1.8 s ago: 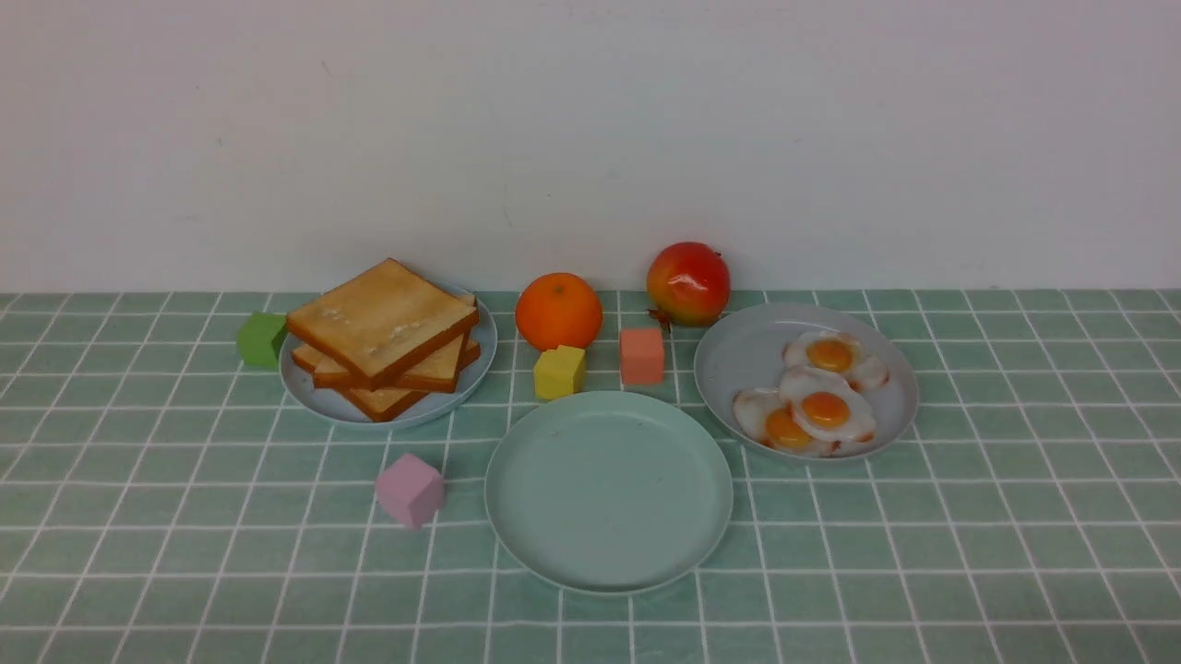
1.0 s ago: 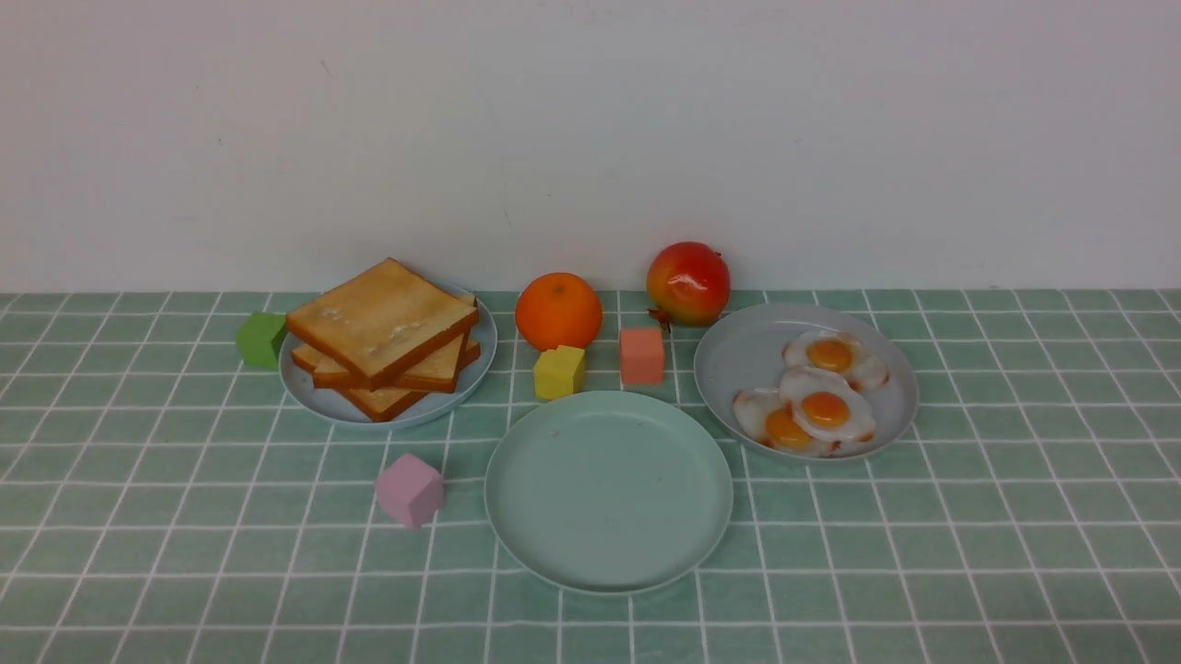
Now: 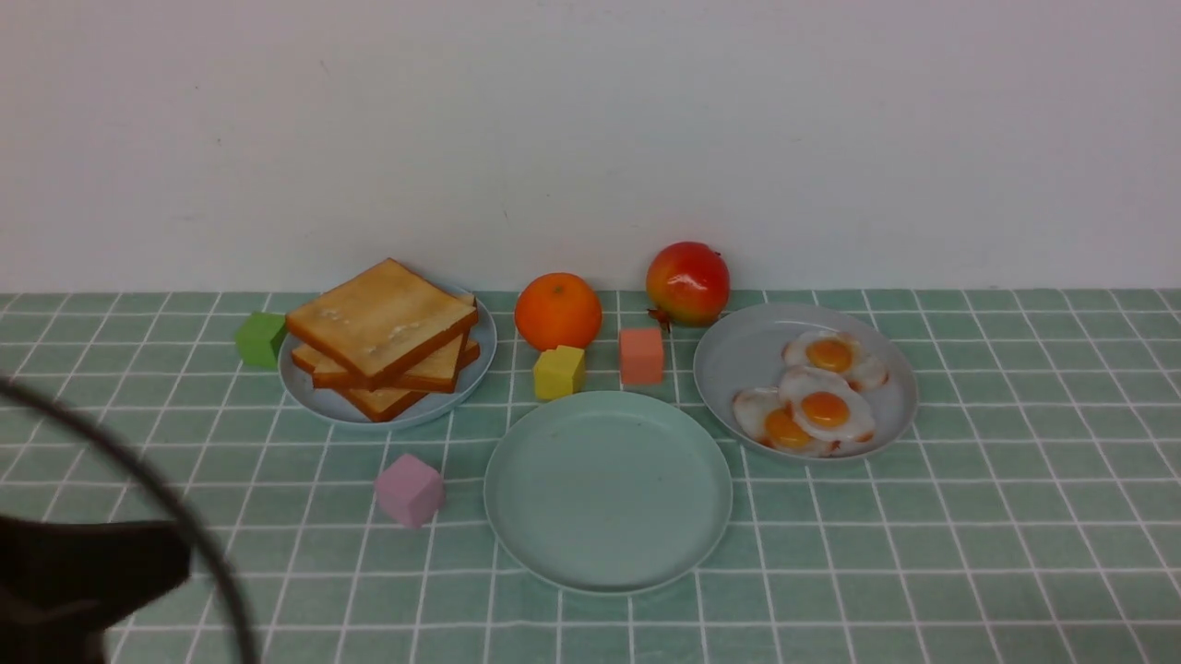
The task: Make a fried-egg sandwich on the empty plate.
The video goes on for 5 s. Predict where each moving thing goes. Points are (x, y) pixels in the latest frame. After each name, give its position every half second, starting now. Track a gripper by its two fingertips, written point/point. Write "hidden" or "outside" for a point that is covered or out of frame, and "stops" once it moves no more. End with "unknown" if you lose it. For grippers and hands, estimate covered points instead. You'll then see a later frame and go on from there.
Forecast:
toast slice: (382, 321) (382, 321) (382, 321) (382, 321) (378, 319) (369, 282) (415, 353) (537, 456) (600, 492) stops
robot's left gripper: (152, 543)/(152, 543) (299, 473)/(300, 473) (434, 308)/(434, 309) (435, 286)/(449, 293) (431, 305)/(469, 330) (430, 300)/(452, 316) (482, 238)/(492, 245) (653, 484)/(659, 496) (675, 490)/(682, 506) (654, 430)/(691, 497) (470, 337)/(470, 337)
robot's right gripper: outside outside outside outside outside (1178, 461)/outside outside outside outside outside (1036, 404)/(1046, 400)

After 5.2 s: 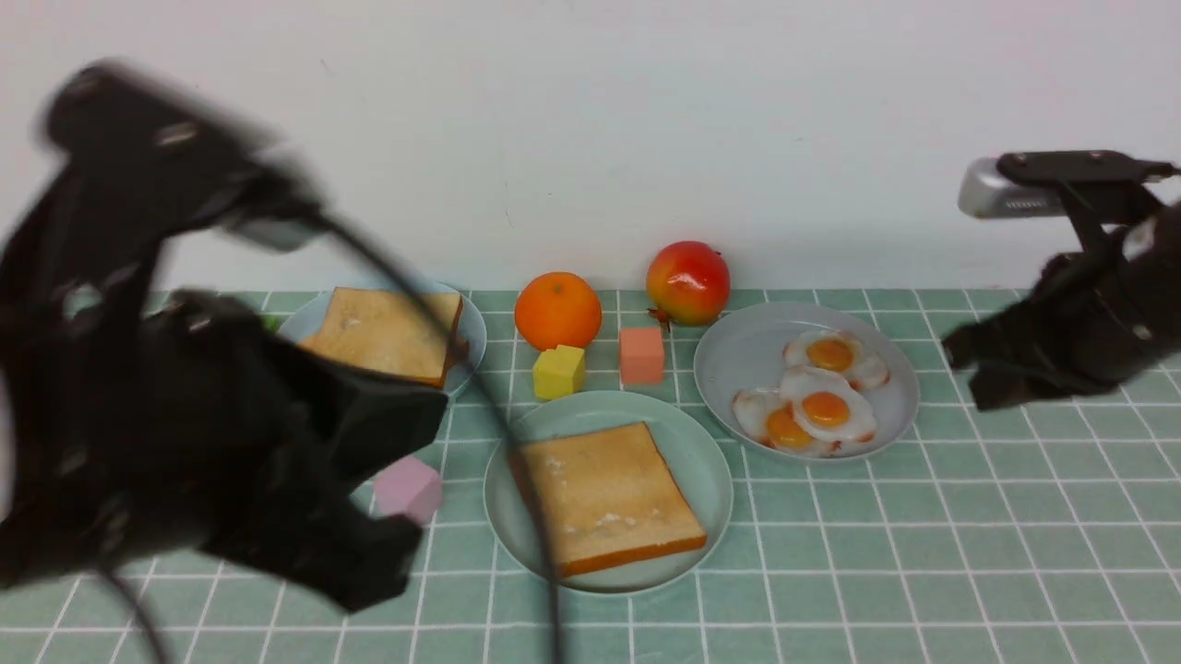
robot's left gripper: (428, 411)/(428, 411) (373, 315)/(373, 315) (375, 317)/(375, 317) (375, 316)/(376, 316) (375, 319)/(375, 319) (373, 326)/(373, 327) stops
robot's right gripper: (984, 396)/(994, 394) (865, 368)/(901, 384) (831, 371)/(875, 392) (840, 377)/(887, 397) (823, 379)/(874, 393) (823, 387)/(875, 402) (814, 384)/(865, 401) (828, 391)/(855, 400) (852, 403)/(852, 403) (809, 361)/(835, 358) (796, 373)/(825, 368)

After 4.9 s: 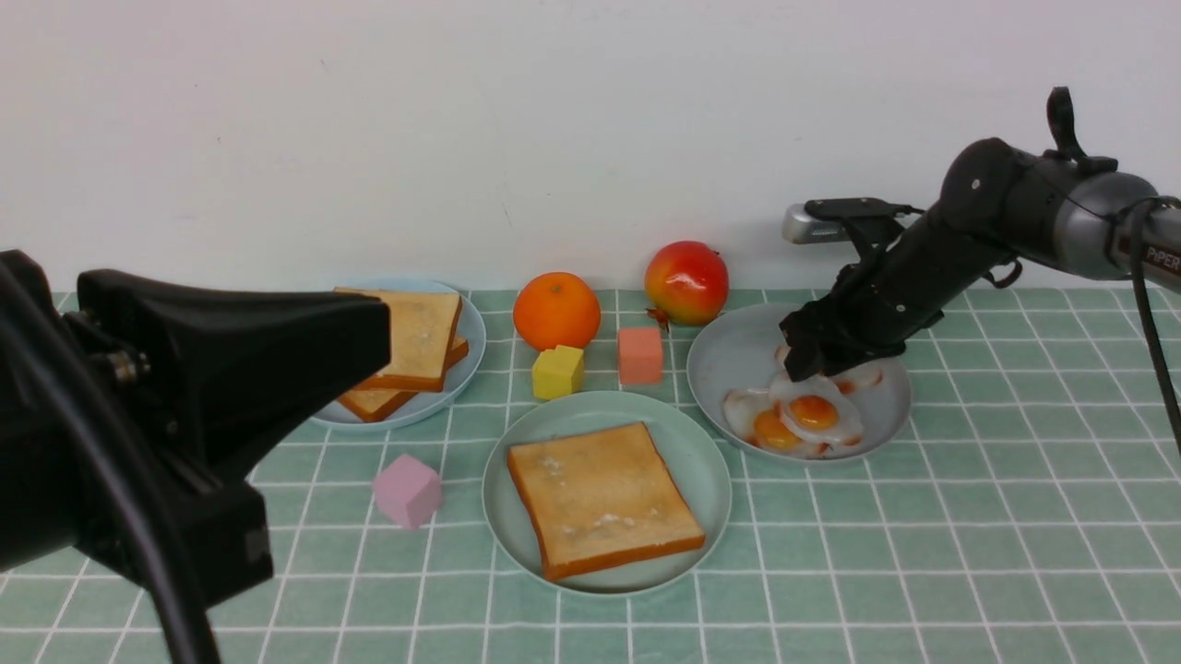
fried egg: (816, 409) (816, 409) (816, 409) (816, 409) (801, 409) (810, 369) (685, 409) (638, 444) (596, 480) stops
robot's left gripper: (370, 326)/(377, 330) (366, 322)/(374, 327) (364, 321)/(375, 327) (360, 335)/(371, 342) (360, 337)/(371, 343) (345, 350)/(359, 358) (261, 401)/(274, 409) (252, 392)/(267, 401) (248, 410)/(264, 419) (333, 433)/(333, 433) (353, 348)/(354, 349)
robot's right gripper: (794, 374)/(824, 368) (807, 376)/(825, 372) (809, 379)/(837, 373) (815, 382)/(837, 377) (823, 385)/(826, 384) (833, 340)/(836, 339) (740, 348)/(743, 348) (624, 429)/(629, 428) (620, 421)/(664, 408) (893, 208)/(893, 207) (1106, 393)/(1110, 391)

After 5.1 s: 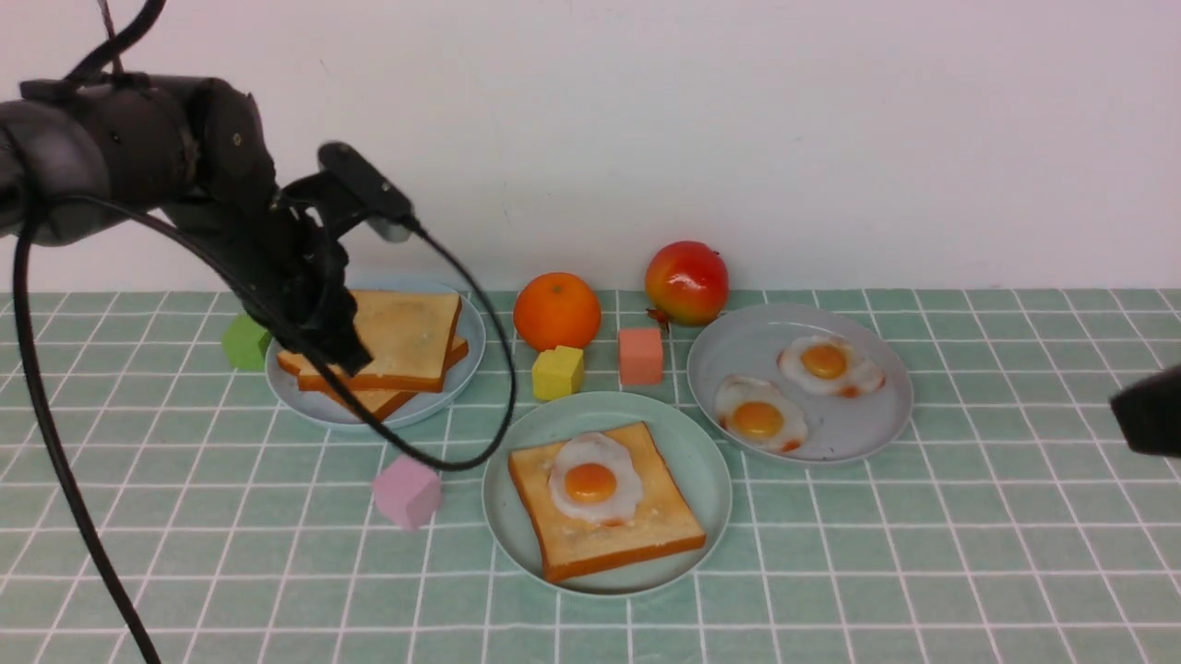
toast slice: (380, 339) (381, 338) (380, 328) (389, 317) (471, 374) (553, 431) (618, 477) (618, 482) stops
robot's left gripper: (341, 346)/(345, 350) (346, 341)/(360, 393) (355, 369)/(358, 382) (371, 320)/(375, 330) (564, 474)/(570, 487) (598, 505)/(604, 518) (603, 510)/(611, 528) (592, 501)/(616, 554) (567, 388)/(615, 433) (253, 476)/(253, 476) (248, 649)/(248, 649)
robot's right gripper: (1126, 412)/(1131, 409) (1144, 429)/(1150, 426) (1131, 432)/(1138, 427) (1163, 458)/(1172, 452) outside outside outside outside outside outside outside

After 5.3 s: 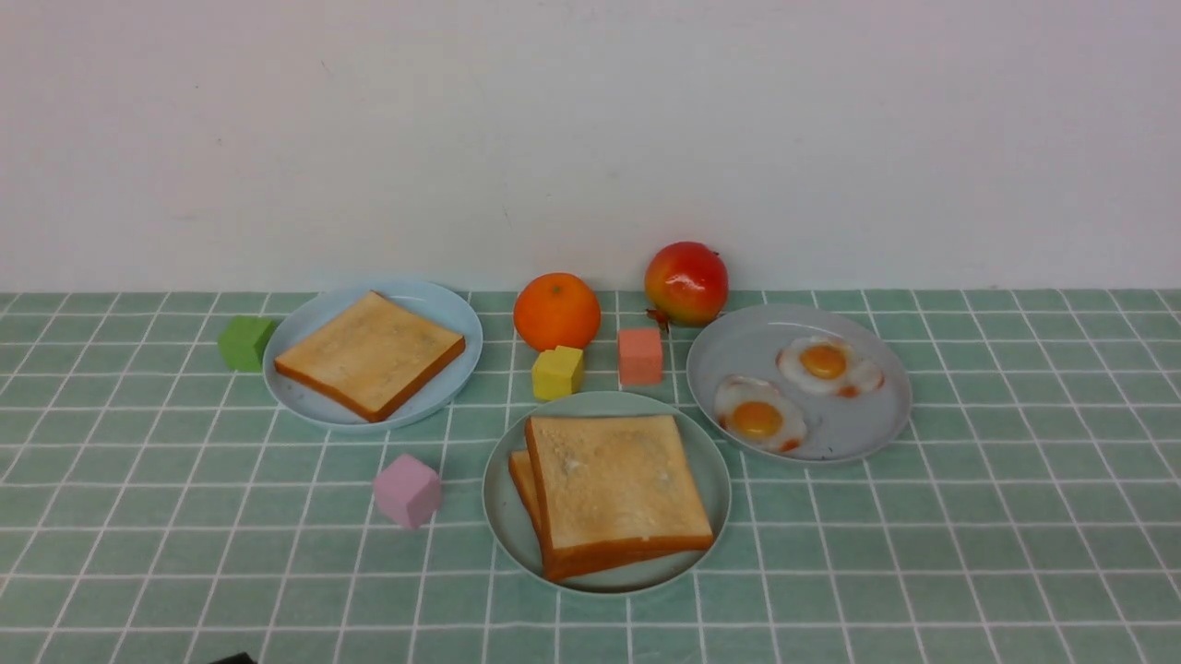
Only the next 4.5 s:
robot's left gripper: outside outside outside outside (7, 594)/(7, 594) outside stops

